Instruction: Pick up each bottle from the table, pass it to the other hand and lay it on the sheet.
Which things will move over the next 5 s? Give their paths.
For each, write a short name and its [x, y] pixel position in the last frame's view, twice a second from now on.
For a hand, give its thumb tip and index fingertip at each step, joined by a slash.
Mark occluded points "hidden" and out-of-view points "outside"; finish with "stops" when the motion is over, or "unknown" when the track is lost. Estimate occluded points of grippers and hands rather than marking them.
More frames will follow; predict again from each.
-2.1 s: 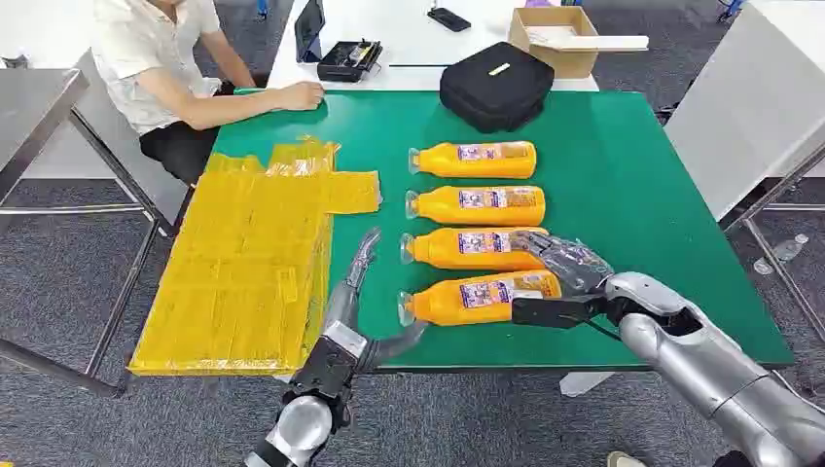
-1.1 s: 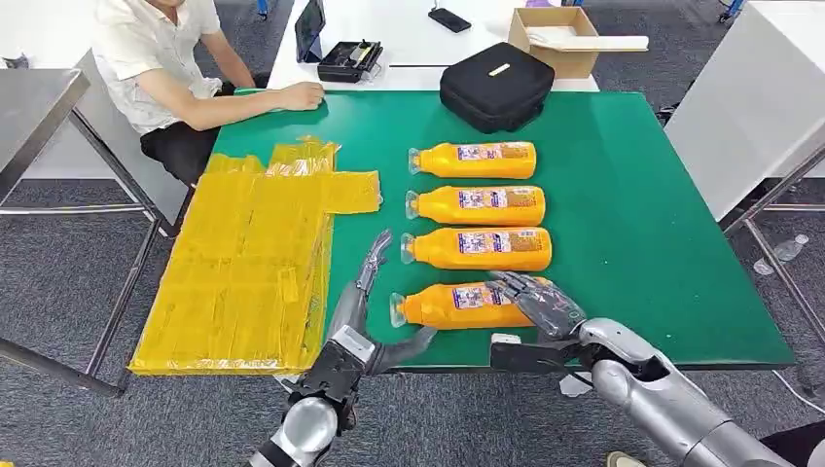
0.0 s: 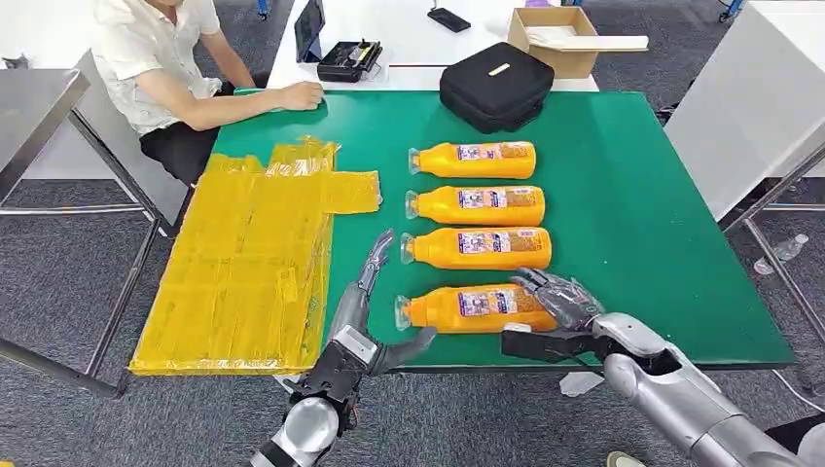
orange detergent bottle: [480, 308] [500, 302] [466, 294] [441, 268] [423, 249] [368, 271] [334, 284] [333, 284] [335, 282] [335, 273] [334, 260]
left robot hand: [434, 330]/[392, 231] [437, 328]/[392, 232] [421, 312]/[365, 221] [388, 294]/[339, 221] [377, 317]/[373, 265] [376, 309]/[357, 249] [371, 304]/[348, 238] [359, 304]/[347, 239] [354, 301]/[339, 242] [364, 292]/[323, 244] [360, 284]/[323, 231]
right robot hand: [511, 330]/[511, 279] [531, 321]/[536, 281] [501, 326]/[502, 279] [469, 324]/[481, 265] [441, 313]/[465, 252] [397, 333]/[416, 266] [371, 346]/[385, 276] [371, 350]/[385, 278] [374, 353]/[391, 278] [378, 354]/[398, 272] [386, 345]/[412, 263]

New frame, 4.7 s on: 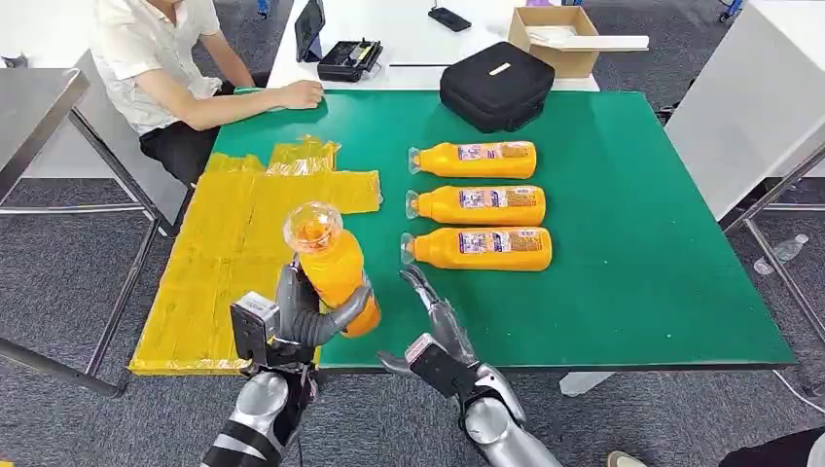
orange detergent bottle: [335, 270] [333, 254] [295, 269] [264, 282] stops
left robot hand: [367, 289]/[317, 245] [356, 281]/[327, 222] [327, 294]/[307, 240] [304, 305]/[292, 254] [302, 305]/[297, 254] [302, 301]/[299, 253] [305, 304]/[305, 252] [324, 315]/[328, 250] [344, 321]/[353, 251] [363, 326]/[378, 252] [412, 344]/[385, 248]
right robot hand: [379, 355]/[401, 270] [391, 339]/[420, 258] [388, 337]/[418, 255] [385, 336]/[417, 253] [386, 337]/[418, 254] [387, 338]/[418, 256] [388, 340]/[419, 259] [393, 341]/[425, 262] [399, 334]/[435, 258] [405, 328]/[445, 253] [437, 298]/[473, 228]
human hand on the left: [314, 84]/[321, 95] [314, 84]/[321, 95] [314, 84]/[321, 95] [314, 84]/[321, 96] [315, 86]/[321, 98] [316, 89]/[322, 101] [316, 90]/[322, 101] [314, 86]/[321, 98] [314, 85]/[320, 97] [313, 84]/[320, 95] [358, 141]/[369, 155]
human hand with red bracelet: outside outside outside [760, 249]/[743, 214] [765, 261]/[744, 227] [794, 240]/[773, 206] outside outside outside outside outside

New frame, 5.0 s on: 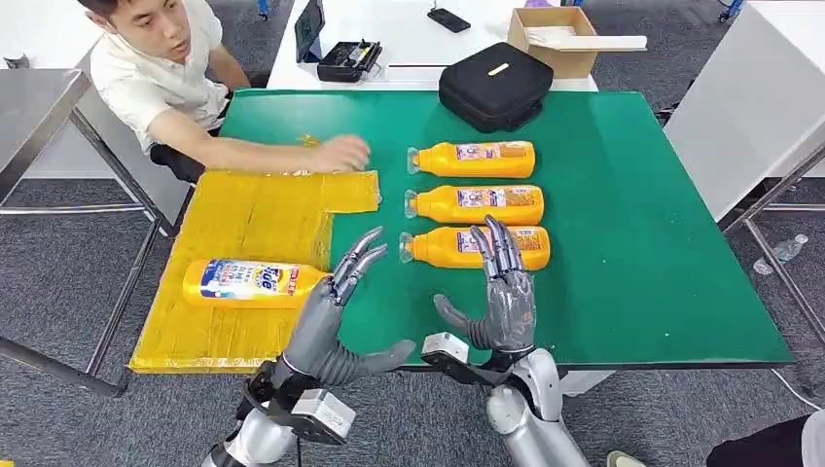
orange detergent bottle: [262, 284] [262, 284] [262, 284] [262, 284] [264, 226] [280, 160] [284, 147] stops
orange detergent bottle: [480, 248] [487, 261] [497, 270] [505, 277] [502, 281] [489, 286] [466, 250] [422, 251] [376, 285] [360, 299] [353, 305]
left robot hand: [412, 344]/[385, 248] [411, 339]/[356, 223] [409, 333]/[350, 220] [408, 327]/[346, 217] [416, 328]/[357, 217] [418, 327]/[358, 215] [355, 293]/[329, 245] [374, 323]/[354, 267] [380, 328]/[353, 250] [376, 327]/[362, 254] [375, 326]/[373, 263]
right robot hand: [437, 298]/[473, 228] [480, 302]/[492, 231] [500, 297]/[520, 239] [517, 293]/[541, 245] [527, 304]/[543, 260] [518, 315]/[530, 269] [493, 301]/[508, 245] [450, 308]/[468, 246] [418, 337]/[426, 268] [407, 350]/[410, 279] [401, 356]/[403, 283]
human hand on the left: [358, 141]/[369, 155] [428, 240]/[429, 261] [424, 239]/[422, 260] [399, 226]/[402, 245] [323, 207]/[313, 227] [294, 109]/[305, 117] outside outside outside outside [301, 48]/[313, 57]

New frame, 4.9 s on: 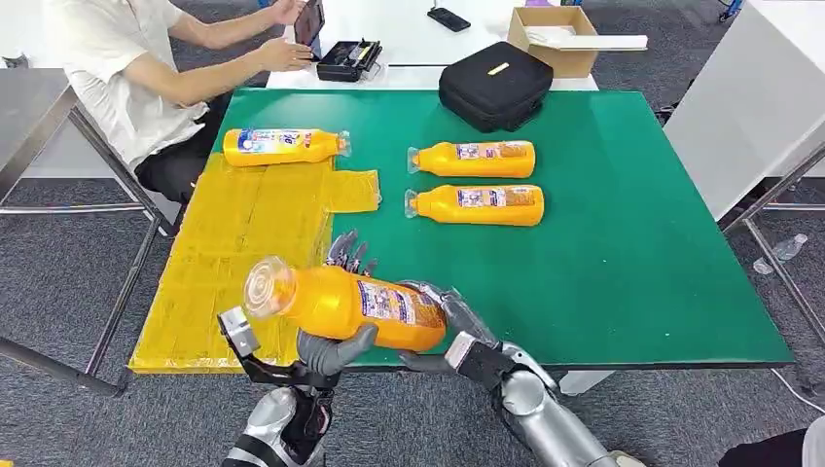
orange detergent bottle: [353, 306] [352, 300] [351, 295] [322, 269] [287, 246] [265, 244] [259, 272] [258, 272] [258, 277] [263, 279] [271, 283]
black tablet: [309, 27] [312, 36] [314, 44] stops
left robot hand: [374, 328]/[374, 263] [379, 321]/[368, 263] [385, 314]/[362, 263] [363, 285]/[332, 237] [330, 266]/[305, 216] [309, 261]/[287, 216] [307, 279]/[284, 245] [309, 280]/[294, 240] [309, 281]/[295, 242] [304, 293]/[302, 247] [308, 316]/[320, 251]
right robot hand: [401, 356]/[402, 284] [403, 357]/[405, 278] [404, 358]/[408, 273] [402, 343]/[418, 264] [410, 316]/[440, 243] [414, 304]/[453, 232] [412, 311]/[450, 239] [411, 315]/[447, 243] [410, 316]/[447, 244] [414, 313]/[453, 243] [426, 309]/[470, 244]
human hand on the left: [302, 46]/[313, 55] [300, 55]/[314, 65] [299, 63]/[316, 75] [307, 66]/[322, 78] [305, 75]/[316, 85] [304, 80]/[311, 89] [302, 80]/[309, 89] [303, 83]/[311, 92] [303, 83]/[311, 92] stops
human hand on the right: [294, 6]/[305, 3] [297, 12]/[309, 13] [300, 17]/[312, 24] [296, 25]/[306, 33] [251, 58]/[248, 68] [229, 82]/[218, 94] [240, 94]/[229, 106] stops
human hand with red bracelet: outside outside outside outside outside [719, 201]/[700, 171] [693, 237]/[670, 212] [697, 261]/[668, 237] [764, 224]/[742, 201] [817, 197]/[808, 178] outside

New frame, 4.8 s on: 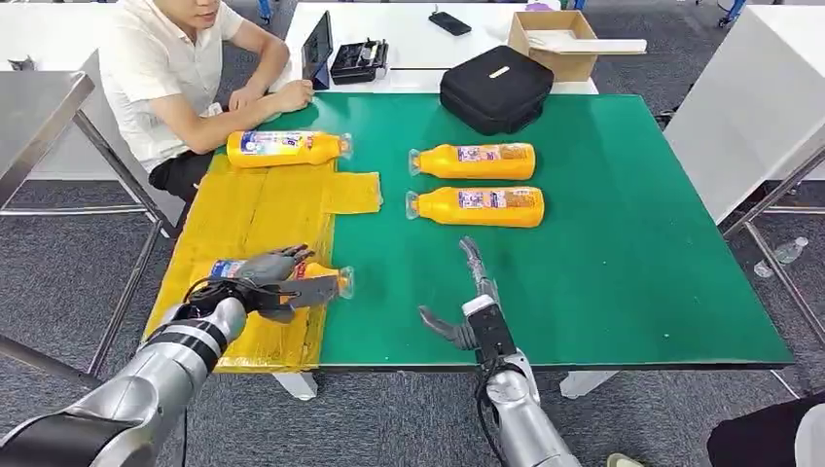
orange detergent bottle: [271, 283] [270, 283] [270, 283] [269, 284] [269, 284] [269, 284] [264, 258] [270, 201] [271, 192] stops
orange detergent bottle: [478, 205] [478, 205] [478, 205] [478, 205] [484, 224] [489, 269] [490, 280] [490, 279] [492, 280] [492, 279] [494, 272]
left robot hand: [297, 313]/[313, 253] [325, 319]/[330, 248] [354, 325]/[348, 243] [383, 330]/[365, 239] [388, 323]/[350, 230] [393, 315]/[345, 223] [404, 318]/[357, 227] [410, 322]/[367, 231] stops
right robot hand: [420, 308]/[462, 241] [435, 309]/[482, 248] [449, 310]/[502, 254] [464, 311]/[522, 261] [476, 295]/[530, 237] [473, 294]/[509, 230] [468, 302]/[494, 248] [469, 303]/[494, 252] [467, 302]/[496, 248] [465, 295]/[495, 244] [473, 284]/[504, 233]
human hand on the left: [305, 83]/[313, 92] [306, 98]/[319, 101] [306, 114]/[324, 111] [307, 129]/[330, 121] [403, 221]/[428, 202] [417, 271]/[444, 252] [343, 260]/[335, 273] [313, 158]/[317, 177] [213, 54]/[222, 66] [227, 49]/[219, 46] [250, 49]/[242, 48]
human hand on the right: [244, 97]/[233, 108] [243, 95]/[233, 106] [243, 94]/[233, 104] [242, 93]/[233, 102] [239, 97]/[246, 112] [241, 95]/[252, 112] [250, 90]/[261, 105] [257, 87]/[267, 100] [235, 95]/[242, 110] [210, 110]/[214, 124] [215, 114]/[219, 125]

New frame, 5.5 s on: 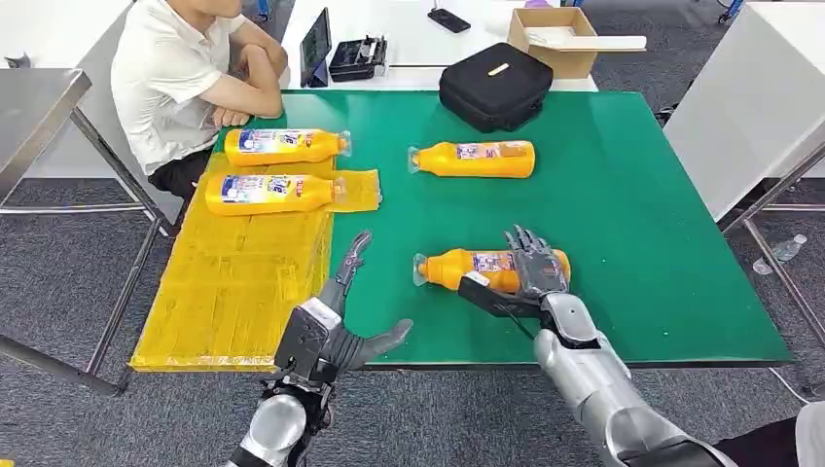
orange detergent bottle: [495, 271] [500, 267] [503, 262] [477, 255] [423, 232] [375, 254] [341, 266] [334, 265] [325, 263] [306, 252] [294, 245]
left robot hand: [411, 323]/[370, 233] [411, 324]/[371, 233] [415, 325]/[374, 235] [383, 301]/[336, 243] [375, 308]/[357, 294] [370, 284]/[337, 253] [366, 269]/[328, 223] [360, 261]/[333, 224] [353, 255]/[328, 232] [340, 247]/[305, 223] [333, 243]/[291, 217]
right robot hand: [476, 280]/[507, 233] [490, 285]/[520, 245] [500, 281]/[525, 244] [494, 292]/[500, 243] [441, 271]/[450, 221] [400, 295]/[399, 238] [374, 306]/[368, 250] [367, 307]/[360, 251] [371, 310]/[365, 253] [392, 307]/[385, 255] [404, 306]/[397, 255]

